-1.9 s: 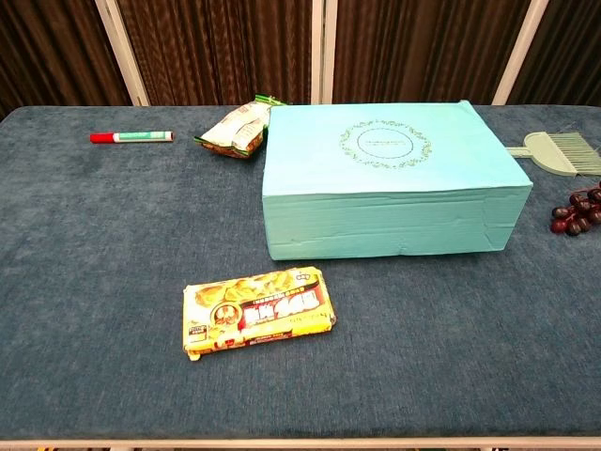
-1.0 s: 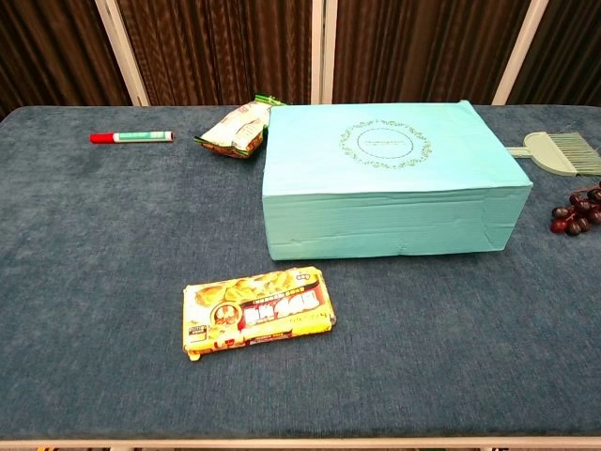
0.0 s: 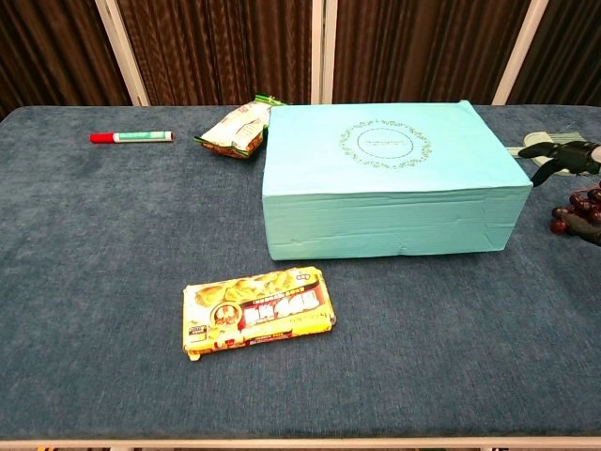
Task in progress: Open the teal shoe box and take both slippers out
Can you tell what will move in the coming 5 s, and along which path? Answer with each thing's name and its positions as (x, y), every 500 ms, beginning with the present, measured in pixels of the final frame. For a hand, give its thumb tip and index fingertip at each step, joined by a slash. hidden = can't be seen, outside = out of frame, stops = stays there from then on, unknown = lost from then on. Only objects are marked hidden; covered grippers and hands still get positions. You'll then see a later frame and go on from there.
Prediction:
teal shoe box: (390, 179) (364, 178) (334, 176) (334, 176) (334, 176) (334, 176) (334, 176) (334, 175) (329, 173) (327, 167) (326, 145)
five-fingered robot hand: (563, 217)/(518, 153) (532, 232)/(489, 163) (510, 252)/(458, 185) (534, 156)/(488, 76) (528, 148)/(481, 67) (488, 178)/(444, 102) (459, 182)/(415, 113) (451, 181)/(407, 115) (447, 172)/(409, 103) (449, 165)/(421, 88) (454, 150)/(439, 80)

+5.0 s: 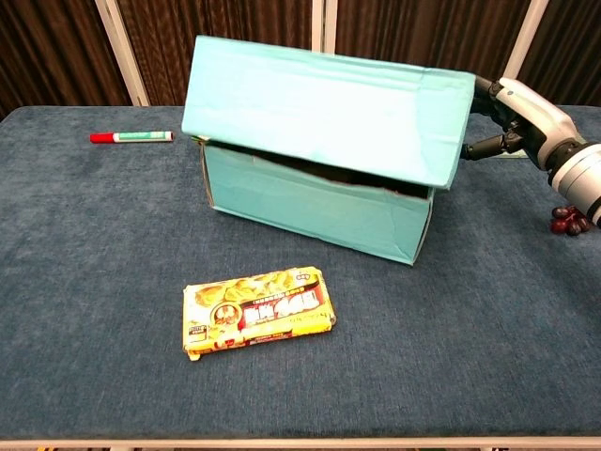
teal shoe box: (326, 145) (325, 123) (353, 124) (375, 127) (365, 147) (355, 161) stops
black slipper: (329, 176) (329, 175) (334, 176) (343, 170) (344, 173) stops
black slipper: hidden (334, 148) (342, 148) (352, 152) stops
five-fingered robot hand: (454, 150)/(439, 80) (460, 125)/(451, 73) (469, 83)/(479, 85) (500, 65)/(500, 75) outside outside (433, 74)/(429, 29) (355, 138)/(327, 91) (322, 162)/(296, 106) (321, 174)/(299, 115) (330, 185)/(308, 129)

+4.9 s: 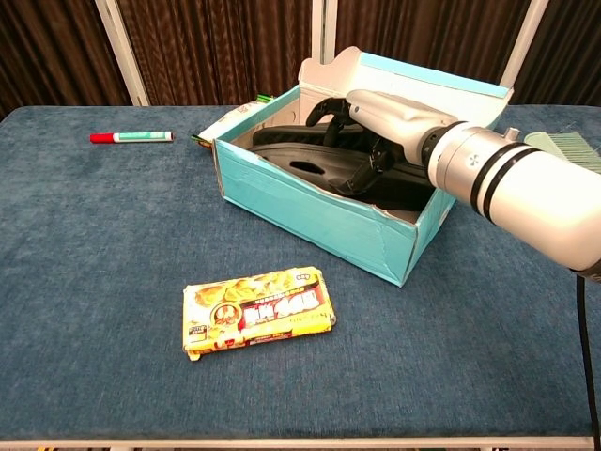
black slipper: (343, 178) (340, 176) (337, 168) (336, 129) (400, 54) (517, 69) (585, 140) (589, 188) (565, 223) (568, 252) (566, 246)
five-fingered robot hand: (331, 184)/(308, 127) (329, 191)/(306, 136) (328, 180)/(306, 132) (329, 126)/(312, 83) outside (577, 78)/(563, 14) outside outside outside (532, 101)/(547, 28) (411, 113)/(414, 33)

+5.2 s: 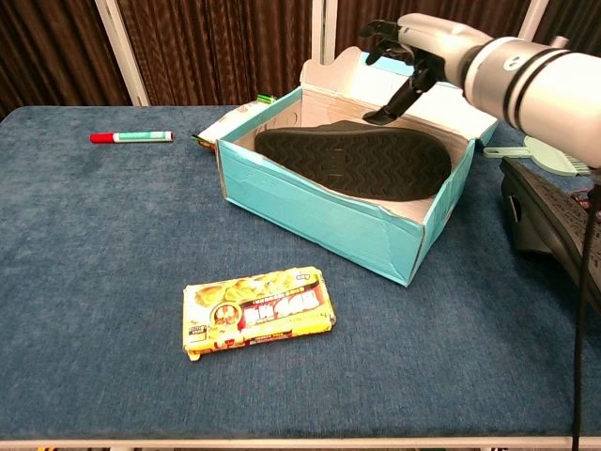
teal shoe box: (358, 161) (358, 161) (358, 161) (358, 161) (358, 161) (358, 161) (353, 150) (349, 139) (346, 156) (342, 169) (339, 172)
black slipper: (355, 161) (355, 161) (355, 161) (355, 161) (354, 163) (354, 165) (350, 132) (349, 108) (345, 137) (341, 162) (329, 143)
five-fingered robot hand: (363, 117)/(361, 35) (344, 139)/(338, 62) (316, 154)/(308, 84) (303, 164)/(294, 114) (303, 165)/(294, 131) (303, 161)/(296, 133) (301, 124)/(294, 95) (304, 101)/(295, 69) (298, 125)/(289, 93) (293, 149)/(281, 118) (280, 126)/(267, 91)

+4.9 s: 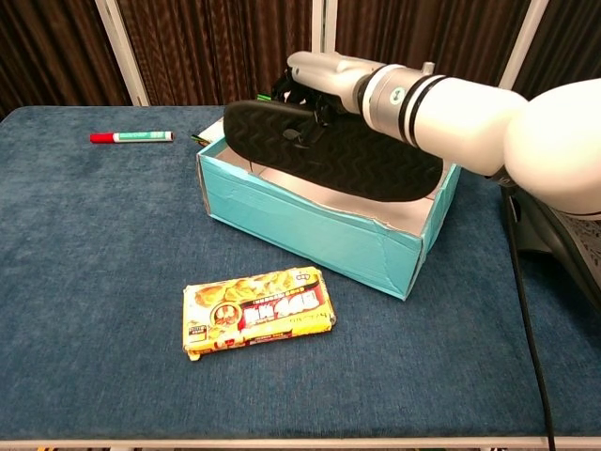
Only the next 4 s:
black slipper: (334, 150) (290, 94) (183, 66) (117, 91) (102, 148) (105, 186) (39, 191) (58, 216) (69, 226)
five-fingered robot hand: (285, 134)/(272, 101) (238, 71)/(228, 31) (127, 12)/(127, 0) (51, 16)/(61, 0) (46, 102)/(56, 60) (54, 176)/(60, 113) (74, 134)/(77, 36) (276, 94)/(307, 6) (489, 70)/(529, 0)

